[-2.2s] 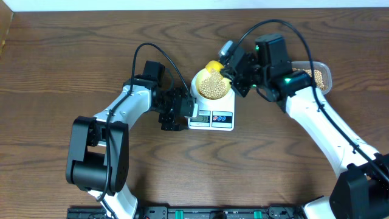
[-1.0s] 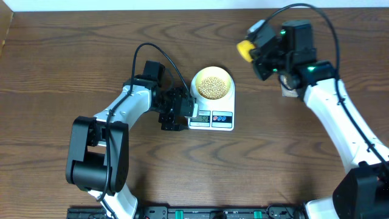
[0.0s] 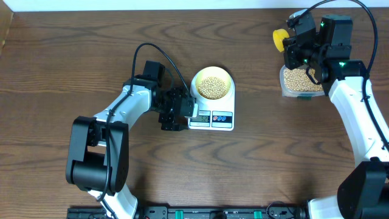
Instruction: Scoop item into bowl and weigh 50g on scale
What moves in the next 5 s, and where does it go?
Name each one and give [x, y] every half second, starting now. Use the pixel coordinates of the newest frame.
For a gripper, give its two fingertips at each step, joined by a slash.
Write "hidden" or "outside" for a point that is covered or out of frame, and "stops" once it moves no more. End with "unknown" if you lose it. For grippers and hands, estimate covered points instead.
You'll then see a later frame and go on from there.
yellow measuring scoop: [287, 42] [284, 35] [246, 45] [224, 55] [222, 64] [220, 74] [218, 79] [218, 77] [217, 75] [222, 74] [220, 76]
robot's right gripper: [284, 42]/[284, 42] [280, 36]/[280, 36] [245, 47]/[245, 47] [225, 56]/[225, 56] [225, 70]/[225, 70] [217, 78]/[217, 78] [216, 83]/[216, 83] [212, 93]/[212, 93] [218, 78]/[218, 78] [225, 77]/[225, 77] [223, 78]/[223, 78]

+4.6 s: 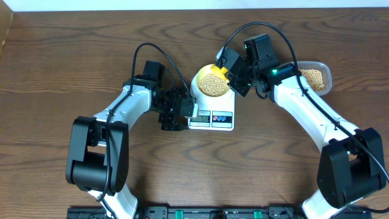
yellow measuring scoop: [224, 74] [219, 77] [219, 78] [216, 82] [216, 81] [219, 68] [221, 61] [225, 57] [227, 63] stops
robot's right gripper: [227, 76]/[227, 76] [222, 79]/[222, 79] [223, 83]/[223, 83] [219, 88]/[219, 88] [218, 86]/[218, 86] [222, 73]/[222, 73] [228, 63]/[228, 63] [230, 63]/[230, 63] [233, 68]/[233, 68] [233, 71]/[233, 71] [231, 71]/[231, 71]

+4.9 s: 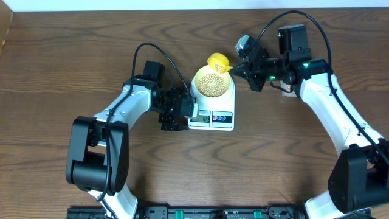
yellow measuring scoop: [226, 65] [226, 65] [226, 67] [226, 69] [228, 70] [228, 71] [228, 71] [228, 70] [228, 69] [227, 67] [233, 61]

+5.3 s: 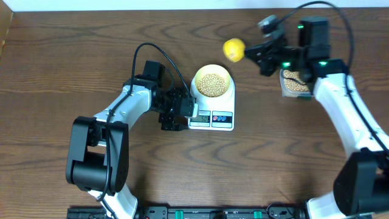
yellow measuring scoop: [241, 51] [315, 65] [320, 80] [318, 75] [317, 73] [318, 71] [320, 76] [323, 78] stops
robot's right gripper: [245, 52]/[245, 52] [316, 65]/[316, 65] [320, 77]/[320, 77] [318, 73]/[318, 73] [312, 61]/[327, 63] [307, 34]/[331, 32] [283, 60]/[305, 61] [302, 48]/[326, 49] [307, 48]/[333, 50] stops

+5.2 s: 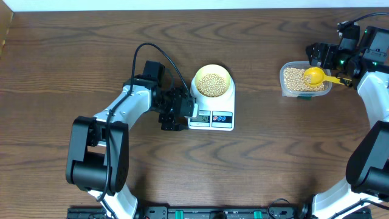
robot's left gripper: [192, 101]/[187, 127] [192, 101]/[187, 127] [192, 101]/[187, 127] [192, 101]/[187, 127] [185, 89]/[180, 117] [174, 87]/[170, 118] [167, 82]/[183, 108] [157, 99]/[180, 116] [150, 115]/[175, 130] [142, 124]/[169, 136] [112, 122]/[145, 123]

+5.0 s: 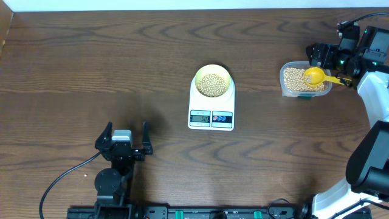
robot's right gripper: [307, 49]/[333, 51] [307, 49]/[333, 51] [307, 49]/[333, 51] [307, 49]/[333, 51] [307, 49]/[333, 51] [307, 49]/[333, 51] [307, 49]/[333, 51] [305, 53]/[332, 55] [320, 40]/[356, 37] [299, 54]/[341, 37] [274, 90]/[309, 73]

